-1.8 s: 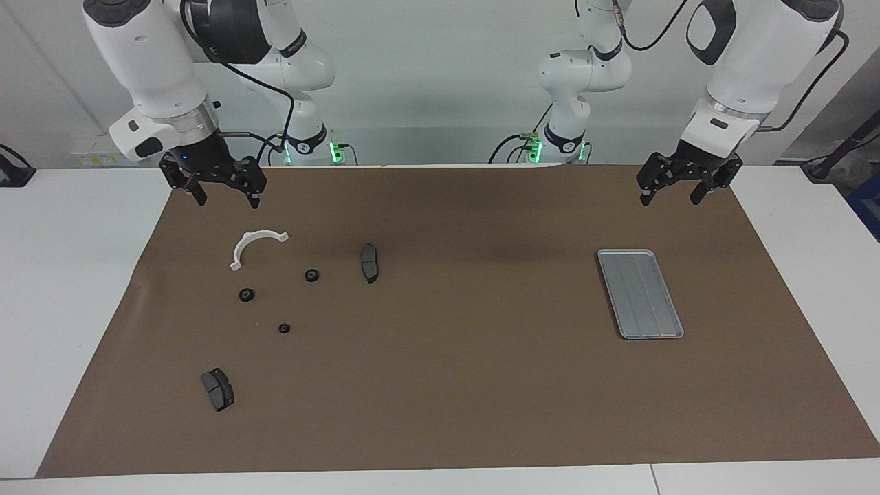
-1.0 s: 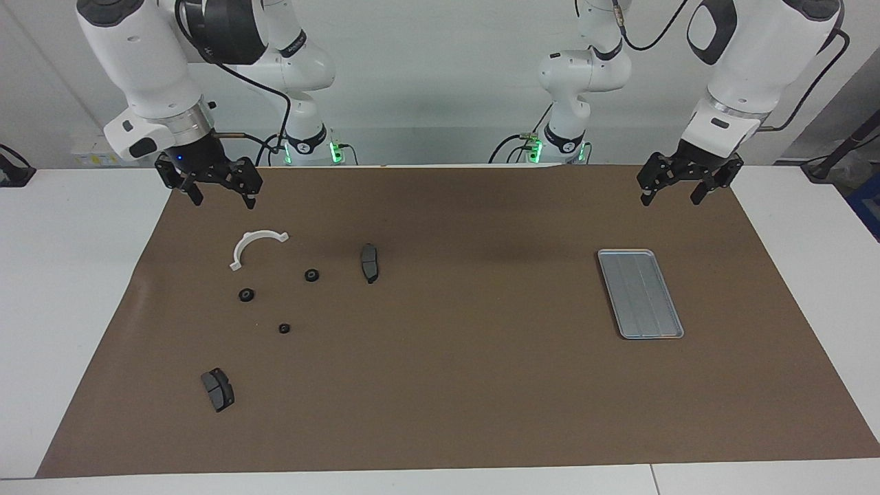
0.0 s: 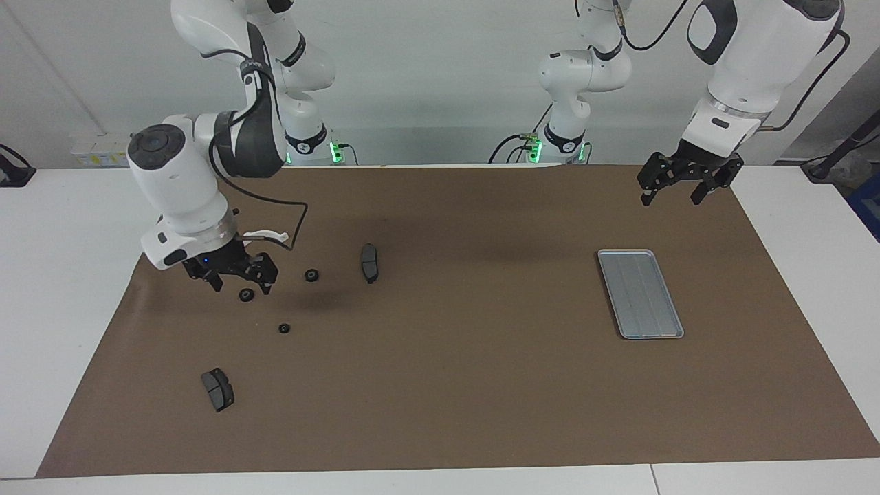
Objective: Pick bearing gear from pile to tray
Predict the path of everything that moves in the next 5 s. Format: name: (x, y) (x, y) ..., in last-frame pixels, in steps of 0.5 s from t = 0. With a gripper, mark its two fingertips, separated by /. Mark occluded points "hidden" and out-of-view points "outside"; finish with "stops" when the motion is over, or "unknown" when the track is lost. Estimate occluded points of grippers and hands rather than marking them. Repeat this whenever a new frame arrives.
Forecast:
small black bearing gear: (285, 329) (285, 329) (285, 329) (286, 330) (323, 326) (390, 307) (446, 286) (464, 276) stops
robot's left gripper: (649, 201)/(695, 200) (649, 206)/(694, 204) (645, 209)/(690, 207) (639, 215)/(683, 213) (641, 223)/(685, 221) (644, 224)/(688, 222) (637, 230)/(680, 229) (635, 231)/(678, 230) (621, 235)/(663, 234) (531, 245)/(572, 241) (487, 262)/(524, 257)
robot's right gripper: (220, 287)/(265, 290) (236, 324)/(278, 327) (260, 333)/(291, 335) (282, 334)/(292, 334) (313, 330)/(322, 331) (389, 311)/(398, 313) (442, 288)/(451, 290) (457, 278)/(470, 281) (416, 284)/(453, 291) (338, 279)/(376, 282) (304, 276)/(341, 276)

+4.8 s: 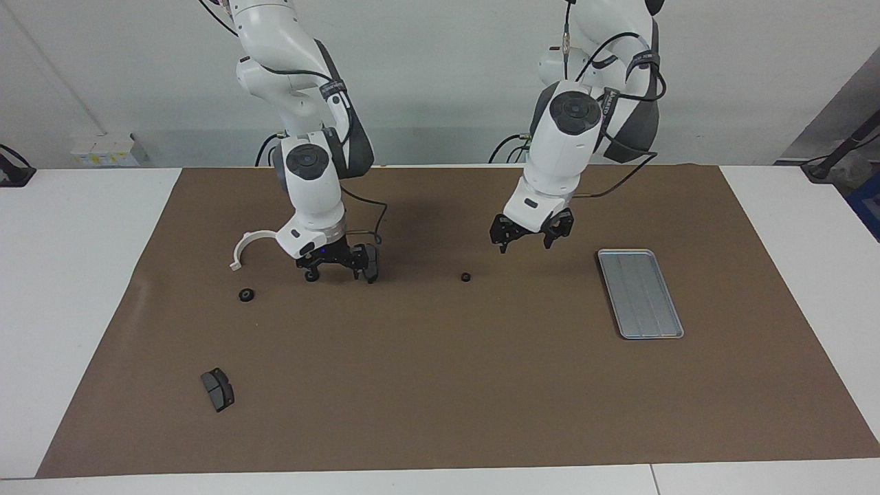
small black bearing gear: (466, 276) (466, 276) (466, 276) (466, 276) (466, 276) (466, 276) (466, 276) (466, 277) (467, 279) (485, 288) (542, 300)
black bearing gear: (312, 275) (312, 275) (312, 275) (312, 275) (312, 278) (310, 280) (307, 281) (308, 281) (319, 282) (372, 278) (433, 279)
robot's left gripper: (503, 251)/(544, 247) (476, 268)/(512, 263) (461, 268)/(492, 265) (453, 276)/(482, 273) (453, 279)/(480, 276) (450, 277)/(473, 276) (452, 278)/(471, 277) (456, 279)/(468, 278) (457, 281)/(467, 280) (479, 291)/(489, 290) (538, 302)/(548, 300)
robot's right gripper: (316, 276)/(354, 277) (292, 276)/(329, 275) (291, 279)/(326, 277) (302, 280)/(320, 279) (306, 282)/(319, 282) (304, 285)/(318, 284) (301, 283)/(315, 283) (302, 285)/(317, 285) (307, 286)/(321, 286) (364, 281)/(379, 282) (423, 282)/(437, 284)

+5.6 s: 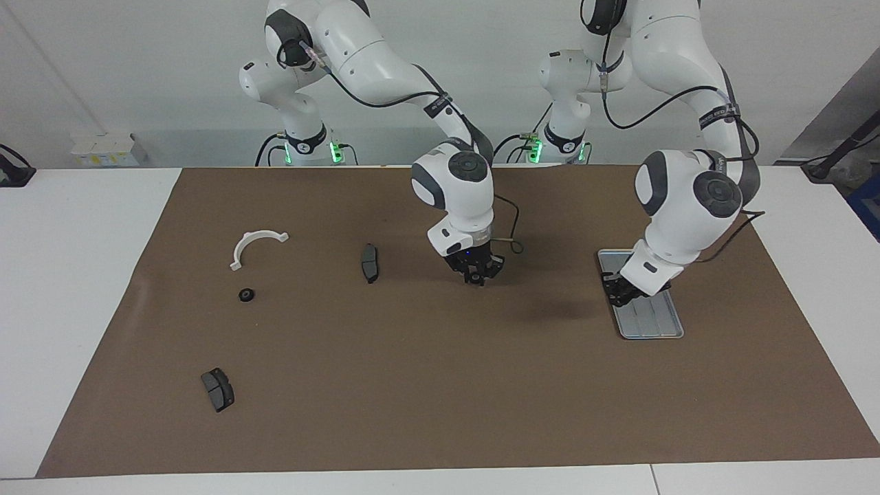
small black bearing gear: (617, 301) (646, 306) (657, 312) stops
black bearing gear: (474, 279) (474, 282) (473, 283) (473, 283) (473, 283) (473, 283) (473, 283) (473, 283) (473, 283) (473, 283) (513, 285)
black bearing gear: (246, 294) (246, 294) (246, 294) (246, 294) (246, 294) (246, 294) (246, 294) (246, 294) (256, 294) (276, 293) (319, 290)
robot's left gripper: (615, 302)/(626, 302) (640, 308)/(650, 310) (655, 311)/(665, 313) (646, 308)/(676, 316) (578, 309)/(609, 310) (492, 286)/(518, 284) (470, 290)/(492, 287) (465, 287)/(485, 284) (462, 285)/(480, 282) (465, 285)/(480, 283) (470, 288)/(483, 286)
robot's right gripper: (468, 282)/(481, 284) (461, 282)/(486, 287) (426, 290)/(463, 299) (349, 280)/(387, 286) (284, 284)/(322, 286) (232, 288)/(272, 287) (225, 299)/(261, 296) (232, 302)/(258, 300) (245, 296)/(259, 294) (265, 297)/(280, 295) (305, 295)/(320, 295)

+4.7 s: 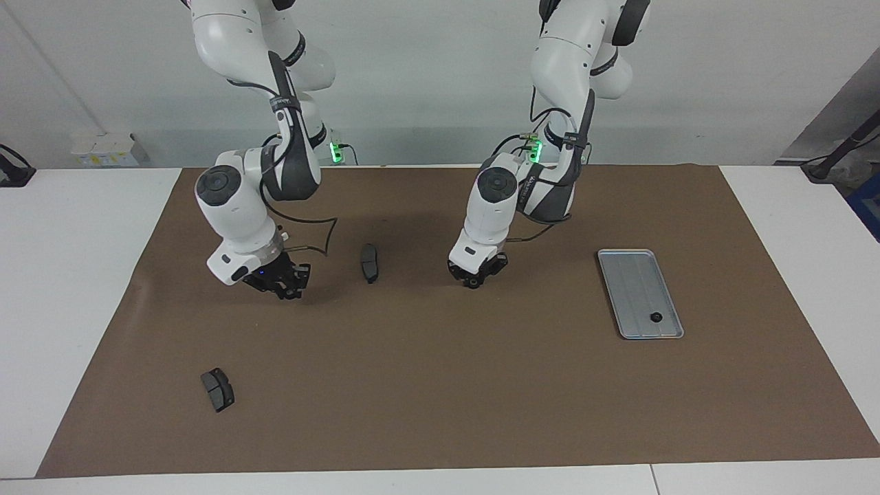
black bearing gear: (473, 283) (539, 286) (607, 287) (642, 284) stops
black bearing gear: (289, 293) (340, 288) (394, 282) (435, 278) (454, 279) (462, 279) stops
robot's left gripper: (465, 285)/(478, 283) (491, 297)/(505, 294) (605, 287)/(619, 286) (653, 280)/(667, 282) (641, 284)/(660, 288) (619, 288)/(644, 291) (512, 276)/(537, 274) (464, 272)/(486, 270) (453, 275)/(472, 272) (450, 279)/(469, 276) (449, 283)/(467, 280)
robot's right gripper: (284, 296)/(298, 295) (321, 292)/(335, 293) (386, 285)/(399, 287) (450, 280)/(463, 282) (447, 281)/(473, 285) (384, 286)/(421, 293) (306, 265)/(346, 273) (229, 223)/(275, 231) (208, 202)/(256, 210) (210, 198)/(259, 204) (216, 198)/(265, 203)

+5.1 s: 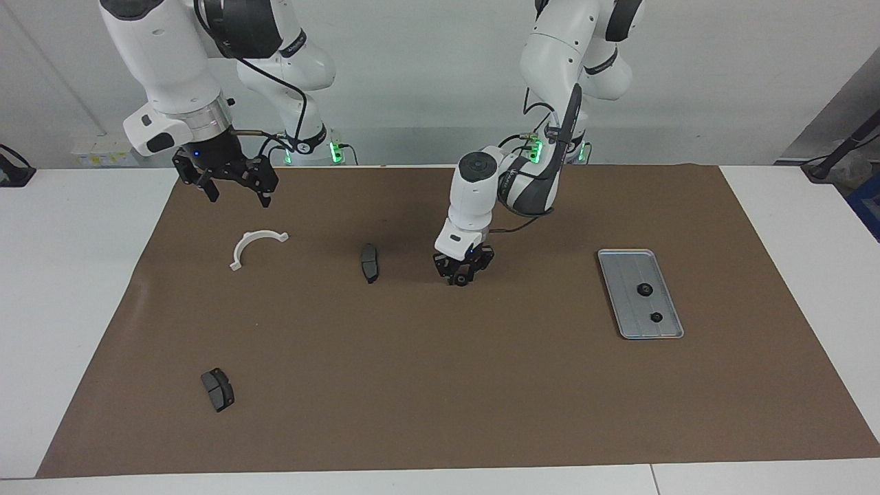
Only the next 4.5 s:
black bearing gear: (462, 279) (459, 281) (510, 299) (567, 306) (619, 299) (635, 297) stops
robot's left gripper: (449, 284)/(467, 280) (452, 284)/(465, 282) (489, 303)/(502, 299) (565, 311)/(579, 309) (621, 298)/(636, 299) (627, 294)/(647, 296) (634, 273)/(675, 277) (663, 224)/(710, 227) (672, 165)/(721, 168) (667, 189)/(715, 192)

